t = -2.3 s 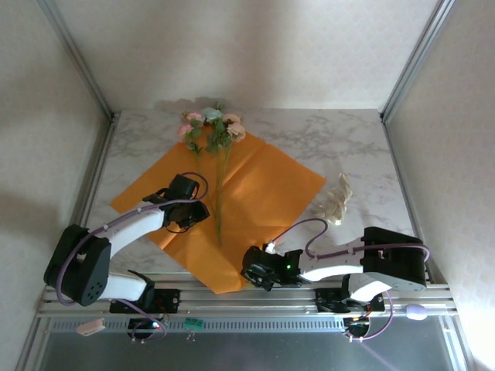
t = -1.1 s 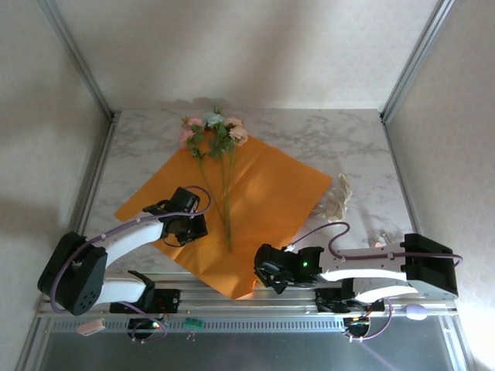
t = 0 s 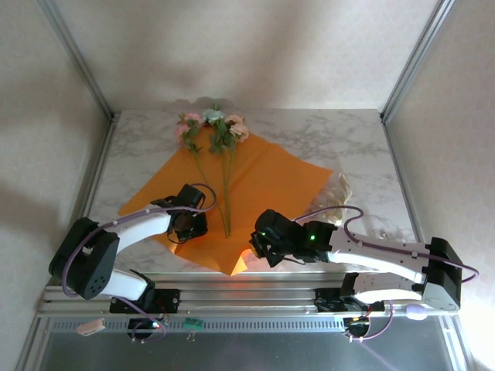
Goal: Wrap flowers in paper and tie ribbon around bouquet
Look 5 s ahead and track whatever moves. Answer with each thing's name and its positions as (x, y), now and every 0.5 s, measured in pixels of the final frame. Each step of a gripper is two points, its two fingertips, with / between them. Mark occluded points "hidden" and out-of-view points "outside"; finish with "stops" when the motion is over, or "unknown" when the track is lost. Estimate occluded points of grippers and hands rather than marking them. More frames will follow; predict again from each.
orange wrapping paper: (225, 198) (226, 199) (226, 199) (226, 199) (226, 198) (227, 195) (227, 191) (228, 188) stops
robot's left gripper: (201, 232)/(201, 232) (205, 220)/(217, 218) (237, 259)/(251, 269) (232, 257)/(247, 268) (237, 255)/(249, 265) (236, 243)/(236, 243) (235, 219)/(235, 219) (235, 203)/(235, 203) (232, 195)/(232, 195) (232, 189)/(232, 189) (232, 181)/(232, 181)
robot's right gripper: (252, 247)/(252, 247) (253, 245)/(253, 246) (257, 243)/(257, 243) (258, 243)/(258, 243) (258, 239)/(258, 239) (259, 229)/(262, 238) (270, 218)/(278, 233) (265, 220)/(271, 227) (258, 205)/(263, 212) (263, 208)/(267, 214) (260, 198)/(265, 203)

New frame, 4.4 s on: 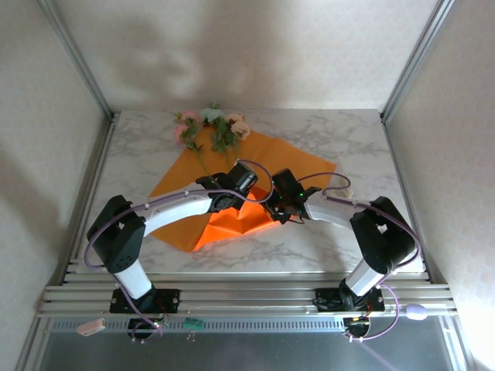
robot's left gripper: (233, 190)/(233, 190) (232, 181)/(232, 181) (232, 182)/(232, 182) (190, 174)/(207, 167) (174, 248)/(177, 230) (178, 239)/(179, 233) (176, 234)/(176, 234) (167, 242)/(170, 237) (217, 227)/(223, 225) (214, 234)/(219, 231) (207, 228)/(211, 227)

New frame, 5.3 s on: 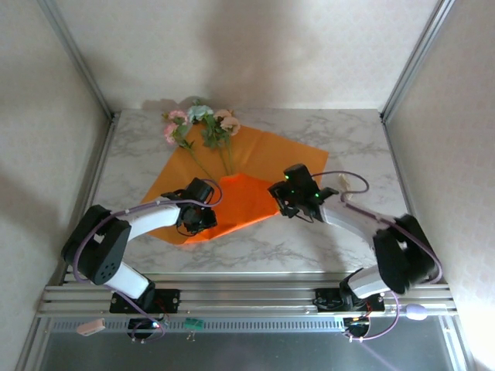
robot's right gripper: (271, 194)/(277, 205) (288, 206)/(291, 216) (287, 196)/(288, 203) (278, 195)/(280, 201) (265, 201)/(267, 207) (267, 211)/(267, 211) (276, 211)/(276, 212) (282, 206)/(282, 208) (284, 202)/(286, 208) (290, 201)/(292, 206) (297, 203)/(297, 205)

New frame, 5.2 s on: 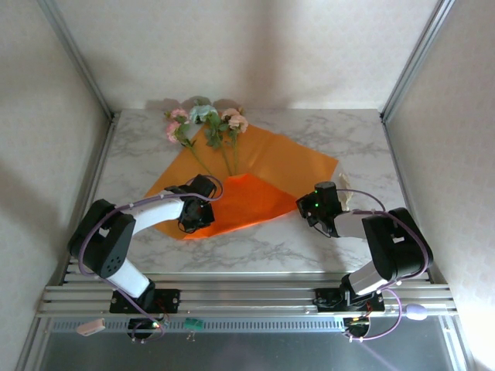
robot's left gripper: (204, 225)/(204, 225) (204, 225)/(204, 225) (204, 225)/(204, 225) (198, 224)/(198, 224) (195, 223)/(196, 222) (208, 222)/(217, 209) (226, 241)/(229, 226) (195, 234)/(198, 227) (178, 231)/(181, 228) (224, 233)/(226, 231) (212, 234)/(213, 233)
robot's right gripper: (297, 204)/(298, 204) (274, 203)/(278, 210) (246, 215)/(250, 222) (251, 220)/(254, 224) (263, 217)/(263, 217) (262, 212)/(262, 212) (269, 211)/(269, 211) (274, 208)/(277, 219) (228, 224)/(230, 227) (222, 225)/(222, 226) (227, 227)/(228, 228)

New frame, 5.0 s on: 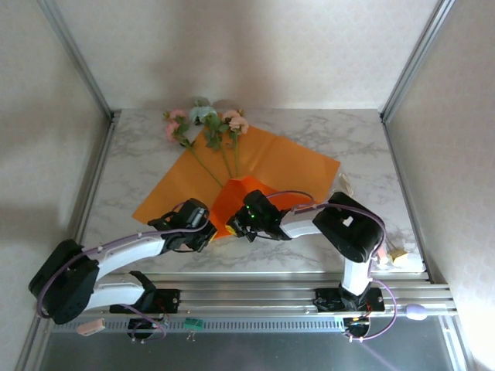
robot's left gripper: (213, 234)/(213, 233) (221, 229)/(222, 229) (224, 233)/(224, 233) (215, 236)/(215, 236) (202, 240)/(202, 240) (194, 242)/(194, 242) (186, 245)/(186, 245) (174, 224)/(176, 222) (187, 148)/(189, 145) (191, 161)/(191, 161) (206, 161)/(206, 161)
robot's right gripper: (226, 227)/(227, 228) (230, 218)/(230, 219) (240, 227)/(240, 227) (239, 228)/(239, 228) (237, 229)/(238, 229) (236, 229)/(236, 230) (235, 230)/(236, 230) (236, 225)/(239, 229) (249, 189)/(253, 194) (265, 198)/(268, 201) (265, 204)/(268, 206)

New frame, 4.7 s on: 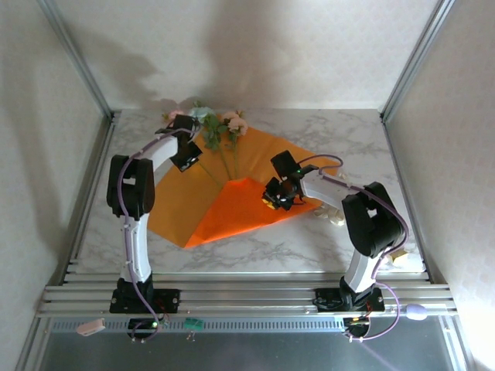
orange wrapping paper: (233, 185) (240, 184) (240, 184) (240, 184) (240, 184) (240, 184) (241, 183) (246, 178) (253, 172) (256, 172) (259, 171)
pink flower stem: (189, 148) (202, 148) stops
robot's left gripper: (193, 164)/(193, 164) (210, 160)/(210, 160) (159, 173)/(166, 165) (137, 217)/(143, 204) (147, 219)/(154, 207) (142, 225)/(155, 210) (154, 215)/(158, 211) (168, 189)/(168, 189) (189, 167)/(189, 167) (192, 164)/(192, 164) (207, 157)/(207, 157)
robot's right gripper: (265, 202)/(268, 204) (265, 205)/(268, 207) (249, 199)/(252, 200) (219, 218)/(223, 220) (220, 221)/(224, 223) (221, 222)/(224, 223) (221, 221)/(224, 223) (220, 221)/(224, 223) (229, 210)/(233, 213) (236, 197)/(240, 200) (257, 209)/(260, 211)

